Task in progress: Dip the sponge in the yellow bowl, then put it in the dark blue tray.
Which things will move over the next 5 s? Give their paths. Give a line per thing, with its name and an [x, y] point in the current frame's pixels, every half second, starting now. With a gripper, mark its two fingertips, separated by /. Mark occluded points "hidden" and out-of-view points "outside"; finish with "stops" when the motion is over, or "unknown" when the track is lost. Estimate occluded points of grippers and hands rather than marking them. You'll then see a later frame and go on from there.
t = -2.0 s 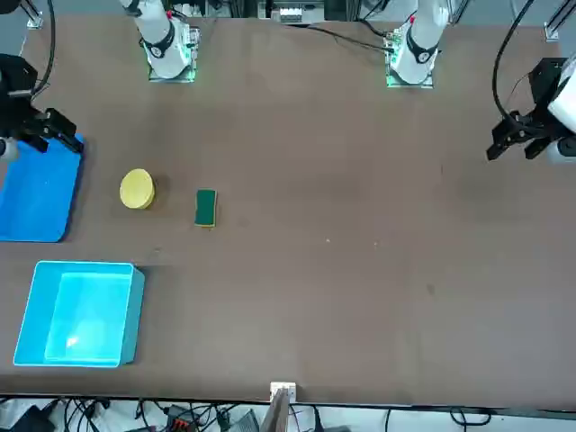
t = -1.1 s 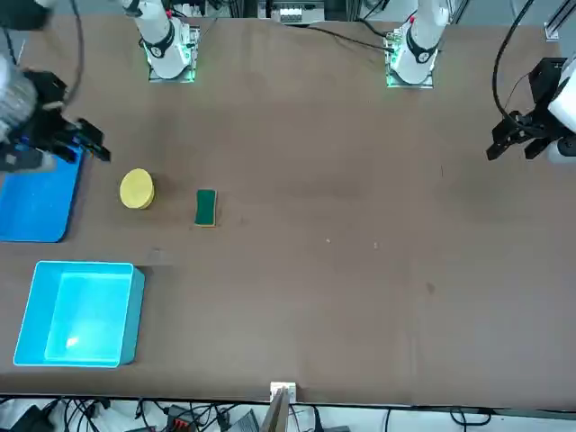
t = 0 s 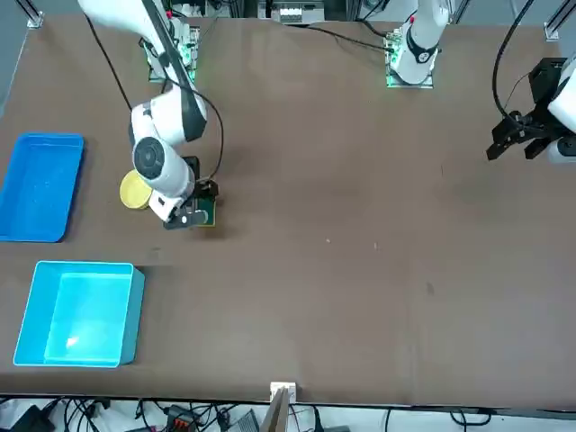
green and yellow sponge: [206, 208] [206, 208] [206, 208] [206, 208] [206, 208] [205, 208] [203, 207] [190, 199] [165, 187] [141, 178] [129, 174]
left gripper: [217, 195]/[189, 195] [220, 202]/[193, 202] [221, 204]/[194, 204] [221, 204]/[195, 204] [220, 205]/[195, 205] [217, 205]/[197, 205] [214, 203]/[196, 203] [201, 196]/[183, 196] [177, 184]/[159, 184] [153, 175]/[135, 175] [141, 171]/[123, 171]

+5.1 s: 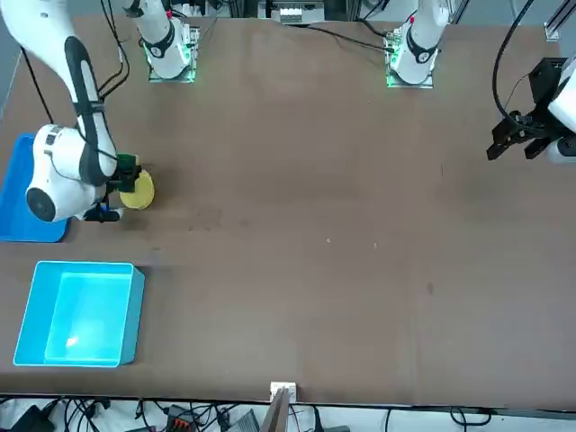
green and yellow sponge: [127, 174] [130, 177] [133, 180] [135, 183] [136, 185] [136, 186] [132, 185] [129, 182] [129, 178] stops
left gripper: [139, 171]/[121, 171] [141, 175]/[123, 175] [144, 179]/[126, 179] [145, 182]/[127, 182] [146, 185]/[128, 185] [147, 186]/[129, 186] [144, 185]/[126, 185] [142, 181]/[124, 181] [141, 177]/[123, 177] stops

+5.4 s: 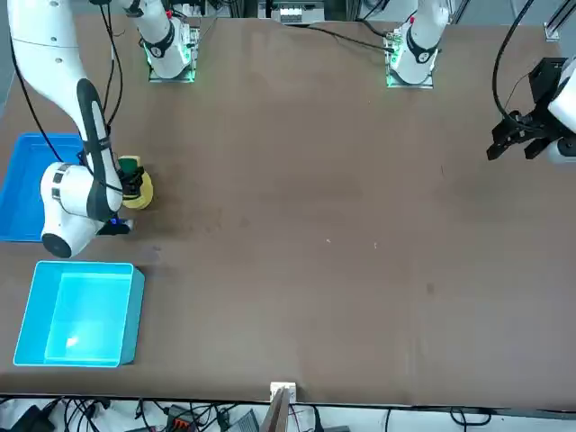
green and yellow sponge: [129, 175] [117, 174] [74, 166] [35, 166] [27, 172] [35, 177] [40, 182] stops
left gripper: [142, 174]/[123, 174] [131, 172]/[112, 172] [88, 164]/[68, 164] [49, 163]/[29, 163] [40, 168]/[20, 168] [48, 175]/[27, 175] [54, 178]/[32, 178] [56, 177]/[25, 176] [31, 169]/[8, 169] [25, 166]/[0, 168] [38, 168]/[1, 172]

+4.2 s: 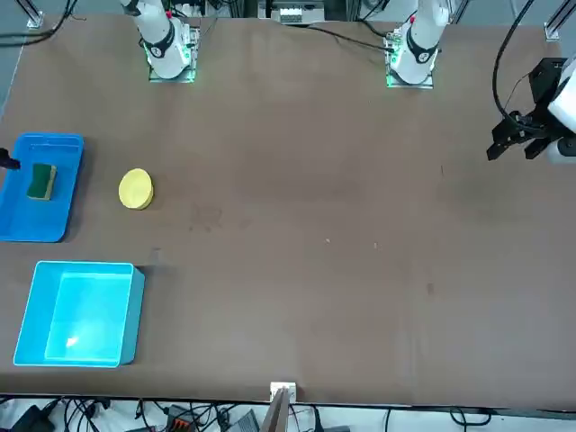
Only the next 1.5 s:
left gripper: [19, 166]/[0, 166] [31, 167]/[1, 170] [52, 162]/[15, 165] [73, 153]/[37, 154]

